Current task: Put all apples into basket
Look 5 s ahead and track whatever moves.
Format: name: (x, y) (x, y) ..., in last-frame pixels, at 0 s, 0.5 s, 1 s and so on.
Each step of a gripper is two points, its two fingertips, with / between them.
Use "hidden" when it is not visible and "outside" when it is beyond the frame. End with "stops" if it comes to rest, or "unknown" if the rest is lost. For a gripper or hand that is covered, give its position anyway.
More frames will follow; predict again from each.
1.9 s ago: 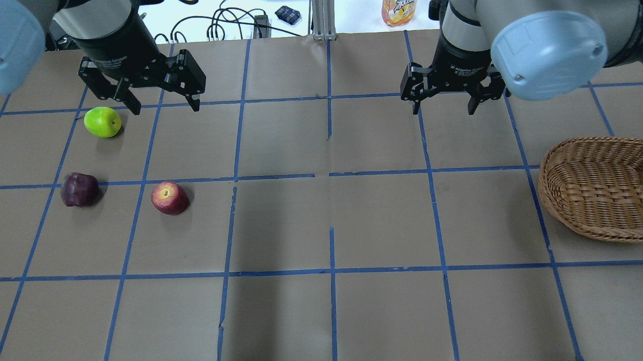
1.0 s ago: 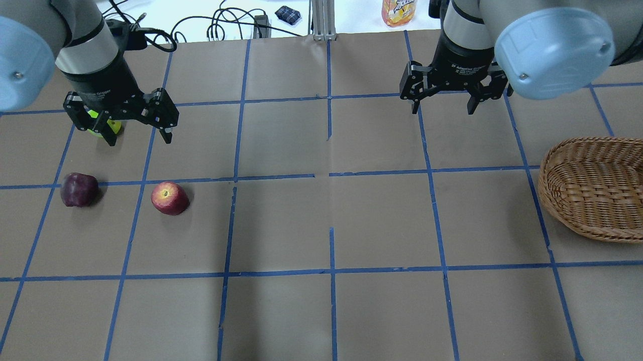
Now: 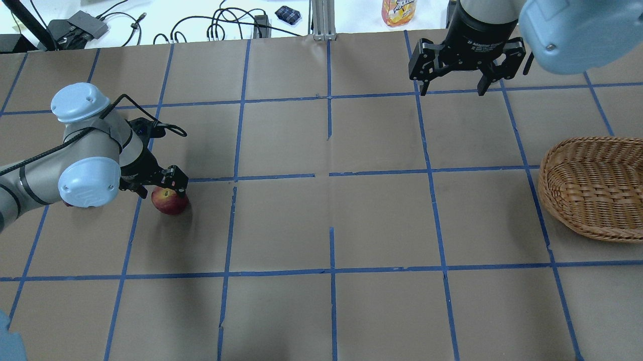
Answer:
red apple: (170, 198) (181, 188) (251, 169) (308, 158) (315, 162) (322, 165) (325, 167) (325, 167) (325, 167) (326, 161) (371, 134)
dark purple apple: hidden (80, 190) hidden hidden hidden hidden (80, 190) (80, 190) (73, 196) (73, 197) (89, 176)
robot's left gripper: (150, 197)/(184, 195) (158, 193)/(186, 191) (235, 164)/(264, 156) (315, 169)/(342, 158) (296, 155)/(329, 146) (174, 123)/(209, 118) (63, 154)/(91, 155) (56, 179)/(84, 181) (62, 193)/(89, 193) (64, 194)/(90, 194) (68, 184)/(92, 184)
robot's right gripper: (423, 92)/(476, 92) (421, 89)/(474, 88) (420, 92)/(473, 90) (420, 93)/(472, 92) (419, 96)/(472, 94) (405, 100)/(456, 100) (334, 128)/(375, 128) (313, 159)/(350, 159) (311, 169)/(346, 169) (313, 169)/(341, 169) (341, 134)/(371, 134)

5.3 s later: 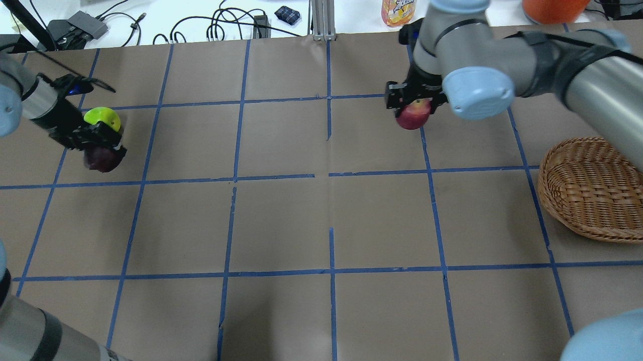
red apple: (413, 111) (529, 102) hidden (642, 183) (642, 183) (642, 183) (642, 183) hidden hidden hidden hidden
dark purple apple: (103, 155) (220, 137) (310, 144) (319, 155) (316, 156) (315, 156) (315, 156) (315, 156) (315, 156) (314, 159) (305, 161)
robot's left gripper: (102, 156)/(126, 154) (227, 142)/(255, 131) (297, 148)/(324, 135) (308, 164)/(339, 152) (295, 142)/(326, 128) (214, 115)/(248, 102) (113, 103)/(147, 100) (86, 79)/(119, 86) (82, 97)/(113, 101) (89, 113)/(118, 115) (88, 123)/(114, 124)
robot's right gripper: (400, 114)/(431, 112) (553, 110)/(585, 104) outside outside outside (581, 123)/(622, 119) (428, 113)/(471, 116) (324, 135)/(361, 143) (302, 152)/(336, 158) (298, 154)/(330, 161) (284, 158)/(317, 165)

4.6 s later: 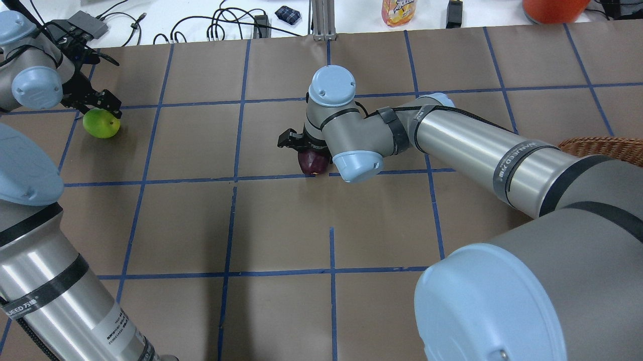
dark purple apple: (313, 159) (303, 161) (306, 153) (385, 117) (523, 107) (609, 126) (629, 155) (625, 181) (622, 184) stops
green apple: (101, 122) (94, 123) (114, 113) (158, 125) (198, 135) (220, 142) (229, 146) (250, 144) (296, 150) (309, 151) (282, 150)
robot's left gripper: (89, 116)/(118, 118) (89, 123)/(112, 124) (113, 111)/(137, 109) (156, 130)/(179, 122) (197, 140)/(221, 131) (214, 146)/(238, 137) (222, 151)/(246, 142) (241, 146)/(264, 136) (289, 149)/(313, 138) (290, 138)/(321, 124) (200, 87)/(236, 77)
robot's right gripper: (295, 155)/(328, 162) (284, 158)/(316, 165) (290, 148)/(320, 153) (369, 114)/(400, 117) (507, 97)/(542, 91) (600, 141)/(631, 133) (622, 169)/outside (628, 177)/outside (616, 158)/outside (517, 133)/(559, 122) (418, 125)/(459, 123)

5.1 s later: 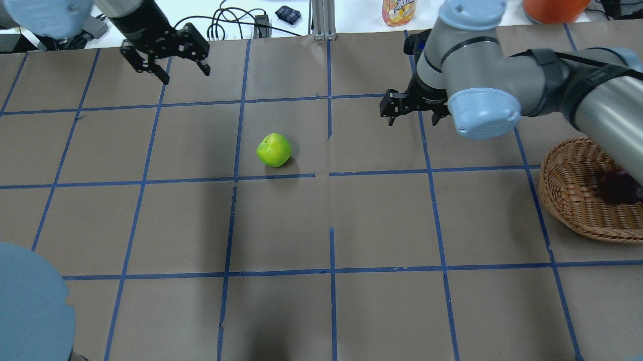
green apple: (274, 149) (259, 143) (276, 130) (272, 131) (262, 140) (261, 140) (261, 145) (281, 133) (358, 109) (459, 108) (563, 135)
robot's left gripper: (170, 82)/(208, 73) (99, 63)/(150, 60) (120, 65)/(173, 63) (122, 64)/(174, 61) (123, 65)/(175, 61) (128, 86)/(180, 81) stops
robot's right gripper: (393, 122)/(433, 122) (318, 118)/(355, 126) (279, 119)/(315, 129) (261, 122)/(295, 132) (255, 123)/(288, 133) (247, 131)/(280, 140) (247, 138)/(278, 146) (262, 131)/(289, 137) (344, 103)/(374, 105) (437, 106)/(469, 103) (545, 131)/(576, 126)

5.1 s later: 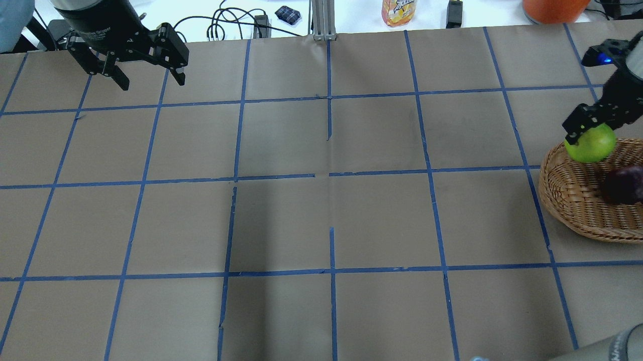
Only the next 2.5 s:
green apple: (591, 142) (598, 170) (586, 167) stops
robot's left gripper: (130, 87)/(182, 82) (132, 88)/(183, 82) (134, 83)/(184, 77) (135, 75)/(185, 70) stops
robot's right gripper: (568, 143)/(598, 138) (592, 165)/(624, 158) (590, 122)/(634, 117) (508, 98)/(562, 96) (457, 95)/(512, 97) (454, 95)/(509, 96)

